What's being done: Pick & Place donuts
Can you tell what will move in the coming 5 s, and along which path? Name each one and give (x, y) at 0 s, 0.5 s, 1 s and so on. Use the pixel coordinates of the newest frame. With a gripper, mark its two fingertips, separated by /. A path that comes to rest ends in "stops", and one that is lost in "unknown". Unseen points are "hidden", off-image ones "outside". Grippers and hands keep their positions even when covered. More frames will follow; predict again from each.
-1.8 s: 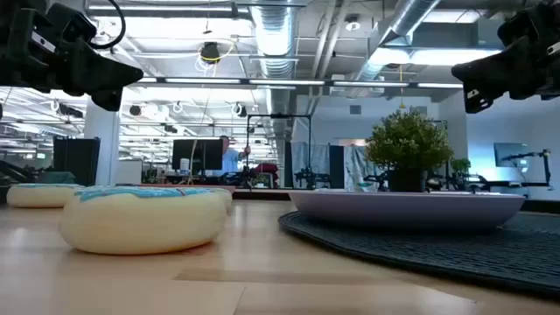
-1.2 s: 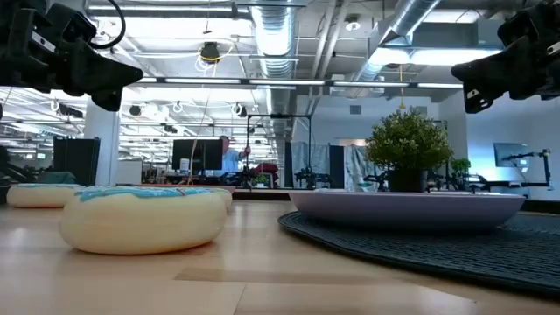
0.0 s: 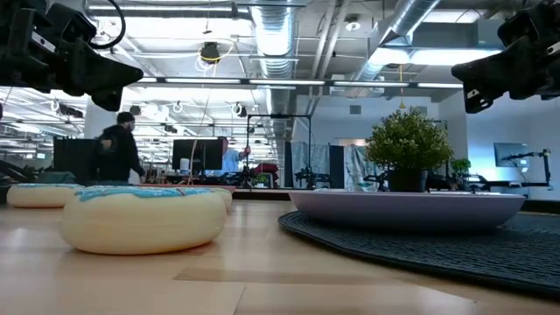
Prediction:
robot's left gripper: (140, 75)/(140, 75) (143, 74)/(143, 74) (148, 76)/(148, 76) (157, 78)/(156, 77) (183, 93)/(179, 83) (219, 113)/(213, 110) (224, 162)/(207, 169) (224, 176)/(213, 179) (225, 177)/(213, 180) (218, 191)/(204, 198) (215, 207)/(199, 215)

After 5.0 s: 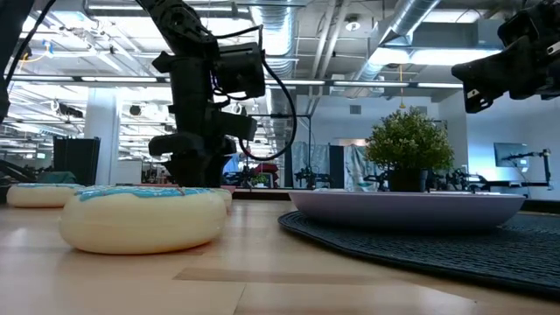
white-iced donut: (200, 200) (200, 200) (200, 200) (218, 185) (227, 199) stops
robot's left gripper: (215, 207)/(199, 215) (215, 207)/(200, 215) (215, 207)/(204, 212) (232, 187)/(223, 192) (240, 162)/(236, 162) (251, 158)/(248, 152) (271, 151)/(265, 150) (248, 165)/(242, 167) (240, 184)/(229, 191) (235, 204)/(223, 212) (232, 207)/(225, 211)

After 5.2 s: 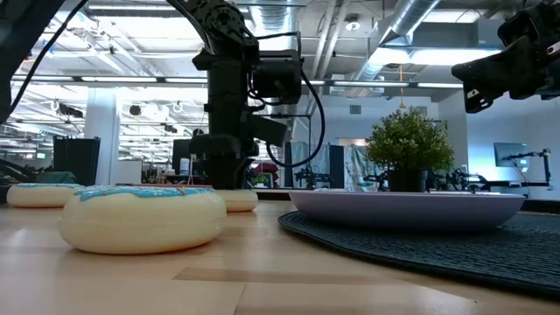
white-iced donut: (227, 199) (230, 194) (235, 154) (215, 152) (196, 165) (189, 171) (183, 177) (184, 180) stops
robot's left gripper: (231, 208)/(224, 212) (237, 200)/(231, 203) (241, 170)/(238, 170) (215, 149)/(218, 149) (183, 180)/(188, 181) (181, 179)/(186, 181) (177, 177)/(182, 181) (177, 177)/(184, 182) (184, 150)/(193, 151) (192, 118)/(193, 117) (192, 98)/(192, 98)

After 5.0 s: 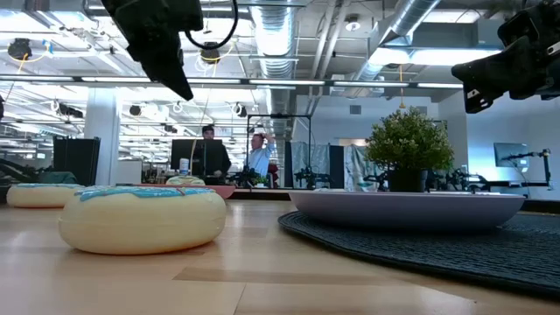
robot's left gripper: (192, 98)/(192, 98) (174, 91)/(174, 91) (158, 110)/(157, 109) (121, 141)/(121, 148) (73, 173)/(72, 181) (48, 171)/(47, 179) (42, 183)/(41, 191) (49, 187)/(52, 195) (47, 198)/(53, 206) stops

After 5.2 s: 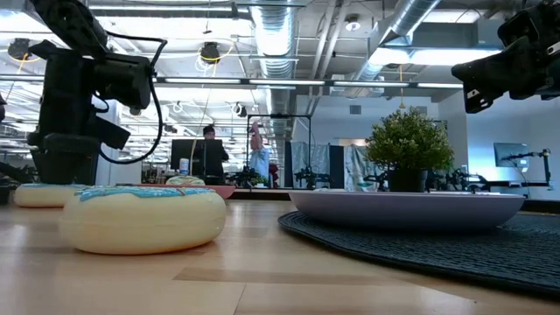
blue-iced donut: (53, 195) (74, 195) (131, 161) (175, 151) (171, 176) (167, 184) (165, 188) stops
robot's left gripper: (51, 200)/(55, 205) (73, 200)/(77, 203) (141, 162)/(146, 160) (168, 152)/(175, 153) (166, 183)/(171, 186) (163, 181)/(169, 185) (159, 180)/(166, 186) (180, 136)/(190, 137) (200, 111)/(201, 111) (195, 148)/(195, 148) (169, 182)/(169, 182)

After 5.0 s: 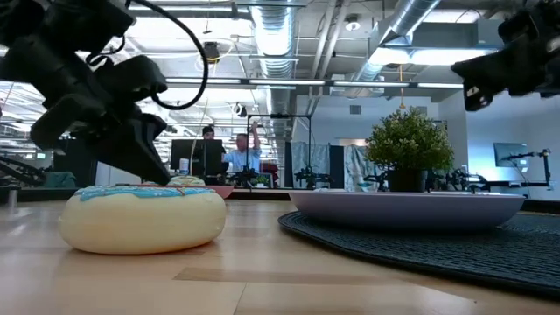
orange and white sushi piece: hidden hidden hidden hidden hidden hidden hidden (397, 169) (379, 157) (356, 151) (361, 192)
robot's left gripper: (169, 182)/(169, 182) (190, 170)/(190, 170) (189, 161)/(189, 161) (174, 113)/(174, 113) (166, 112)/(166, 112) stops
robot's right gripper: (453, 68)/(453, 68) (416, 111)/(416, 111) (407, 143)/(417, 146) (409, 183)/(436, 185) (405, 207)/(434, 207) (406, 209)/(431, 209) (408, 209)/(429, 208) (399, 196)/(419, 197) (343, 100)/(352, 119) (345, 161)/(359, 167) (343, 195)/(358, 198)

